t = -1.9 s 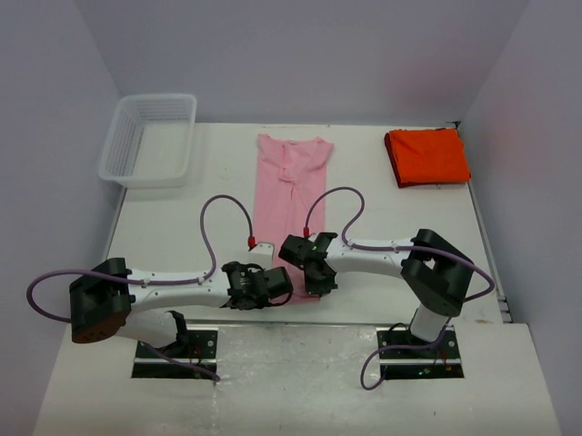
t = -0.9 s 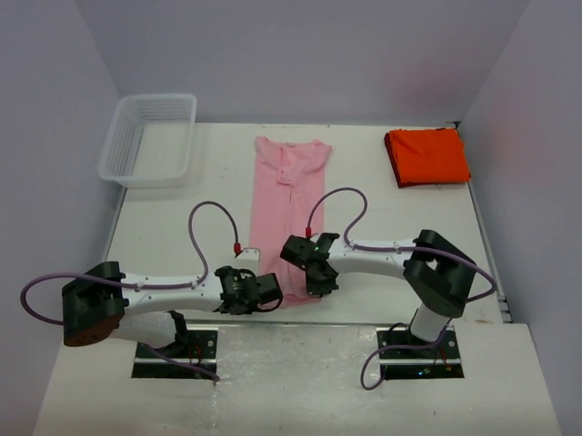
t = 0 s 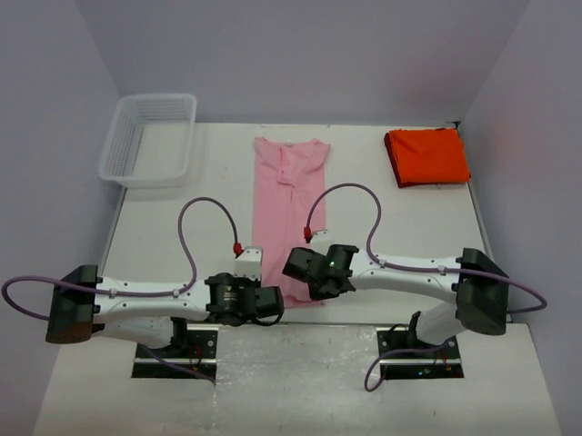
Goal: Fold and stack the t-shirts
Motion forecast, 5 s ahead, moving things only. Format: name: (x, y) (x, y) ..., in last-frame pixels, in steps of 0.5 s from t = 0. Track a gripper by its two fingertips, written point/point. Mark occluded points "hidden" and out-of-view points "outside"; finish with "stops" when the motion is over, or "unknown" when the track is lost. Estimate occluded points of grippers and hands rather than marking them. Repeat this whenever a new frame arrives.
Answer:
robot's left gripper: (250, 298)/(250, 298) (272, 257)/(272, 257) (303, 283)/(303, 283) (294, 290)/(294, 290) (283, 296)/(283, 296) (285, 300)/(287, 301) (296, 238)/(303, 241) (294, 203)/(298, 204) (301, 194)/(305, 195) (300, 188)/(312, 191) (288, 168)/(306, 172)
robot's right gripper: (319, 292)/(324, 291) (326, 266)/(326, 266) (309, 270)/(309, 270) (305, 276)/(305, 276) (310, 277)/(310, 277) (311, 274)/(311, 274) (322, 246)/(322, 246) (321, 282)/(321, 282) (311, 283)/(311, 283) (314, 283)/(314, 283) (311, 283)/(328, 283)

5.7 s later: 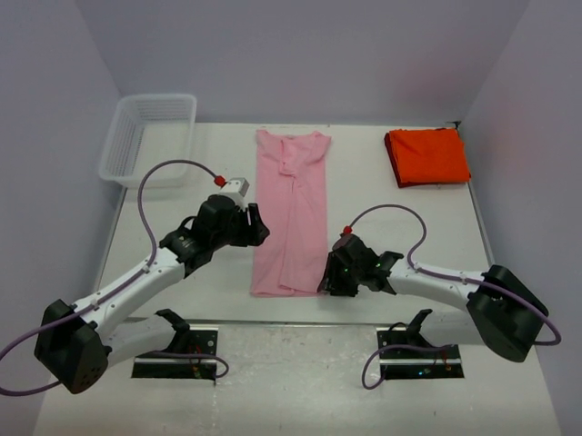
pink t-shirt: (291, 215) (291, 215) (291, 215) (291, 215) (291, 215) (291, 215) (291, 216) (288, 220) (288, 221) (290, 227) (292, 225)
robot's left gripper: (251, 230)/(268, 231) (241, 255)/(259, 255) (239, 265)/(258, 265) (239, 283)/(256, 283) (245, 289)/(258, 287) (249, 288)/(259, 287) (262, 292)/(262, 292) (254, 297)/(254, 297) stops
robot's right gripper: (319, 289)/(330, 292) (316, 286)/(322, 290) (318, 290)/(318, 290) (318, 290)/(318, 290) (319, 290)/(319, 290) (321, 291)/(321, 291) (320, 291)/(320, 291) (322, 291)/(322, 291) (324, 293)/(324, 293) (324, 305)/(324, 305) (327, 307)/(327, 307)

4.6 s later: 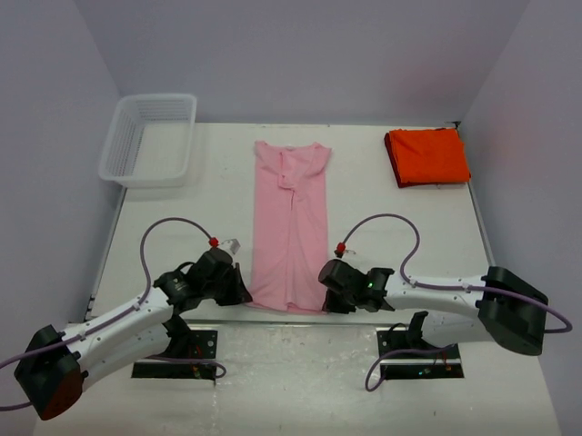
pink t-shirt: (290, 228) (292, 224) (293, 210) (294, 201) (294, 195) (296, 190) stops
robot's left gripper: (250, 298)/(250, 298) (251, 295)/(251, 295) (269, 235)/(269, 235) (265, 215)/(265, 215) (270, 199)/(270, 199) (261, 182)/(280, 182) (254, 144)/(269, 144) (263, 189)/(280, 188) (263, 181)/(279, 180) (261, 187)/(278, 186) (260, 186)/(276, 185)
robot's right gripper: (325, 308)/(325, 308) (326, 304)/(326, 304) (327, 242)/(327, 242) (325, 215)/(325, 215) (321, 202)/(321, 202) (313, 180)/(337, 177) (326, 169)/(353, 167) (315, 191)/(340, 189) (314, 187)/(332, 185) (319, 190)/(331, 189) (326, 193)/(328, 192)

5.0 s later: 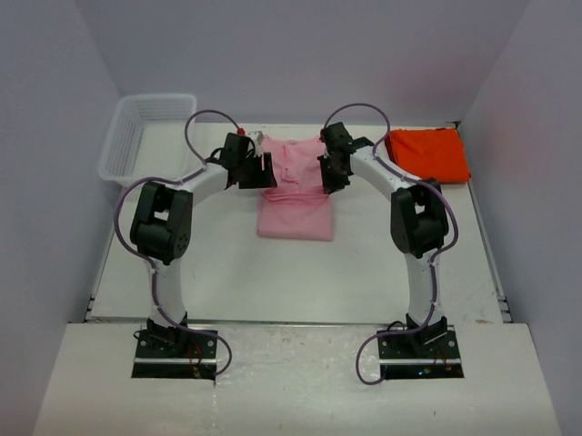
robot's left gripper: (260, 186)/(276, 185) (264, 189)/(275, 189) (267, 194)/(268, 194) (263, 188)/(263, 188) (265, 189)/(265, 189) (252, 179)/(269, 179) (278, 168)/(278, 168) (310, 205)/(310, 205) (320, 200)/(320, 200) (307, 181)/(307, 181) (305, 176)/(305, 176)
robot's right gripper: (326, 193)/(328, 192) (327, 190)/(327, 190) (327, 191)/(327, 191) (328, 194)/(328, 194) (327, 186)/(327, 186) (312, 177)/(338, 173) (334, 184)/(334, 184) (315, 216)/(315, 216) (317, 226)/(317, 226) (321, 230)/(321, 230) (322, 230)/(322, 230)

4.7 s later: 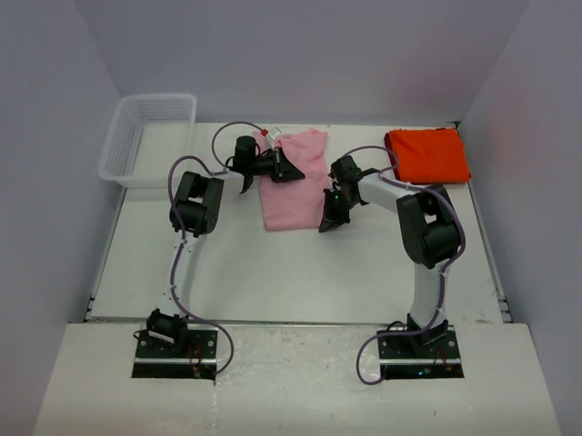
robot's left gripper: (305, 177)/(305, 177) (305, 177)/(305, 177) (299, 159)/(300, 159) (297, 198)/(297, 198) (296, 217)/(296, 217) (288, 234)/(288, 234) (285, 243)/(285, 243) (284, 215)/(284, 215) (281, 236)/(281, 236) (280, 235)/(280, 235) (284, 220)/(284, 220)
robot's right gripper: (321, 230)/(321, 230) (316, 211)/(316, 211) (310, 210)/(310, 210) (308, 214)/(308, 214) (307, 216)/(307, 216) (307, 217)/(307, 217) (308, 221)/(308, 221) stops

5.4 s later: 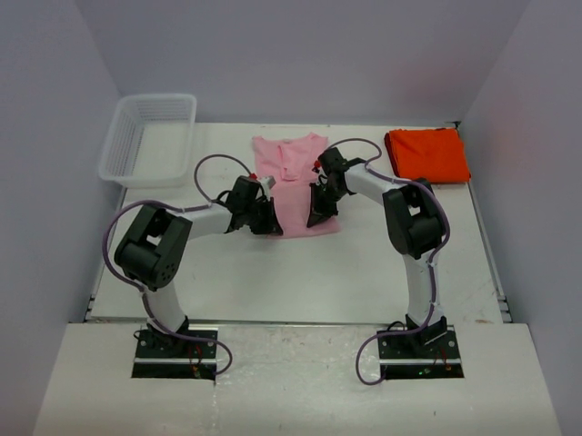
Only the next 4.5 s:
pink t-shirt: (296, 186) (296, 199) (295, 213) (295, 226) (296, 234) stops
robot's left gripper: (282, 232)/(282, 232) (271, 233)/(271, 233) (268, 252)/(268, 252) (258, 277)/(258, 277) (251, 292)/(251, 292) (245, 295)/(245, 295) (244, 284)/(251, 283) (245, 282)/(256, 281) stops
robot's right gripper: (309, 226)/(309, 226) (308, 227)/(308, 227) (308, 242)/(308, 242) (304, 270)/(304, 270) (306, 281)/(306, 281) (312, 286)/(312, 286) (319, 284)/(346, 282) (326, 297)/(346, 301) (318, 291)/(332, 299) (322, 291)/(326, 294)

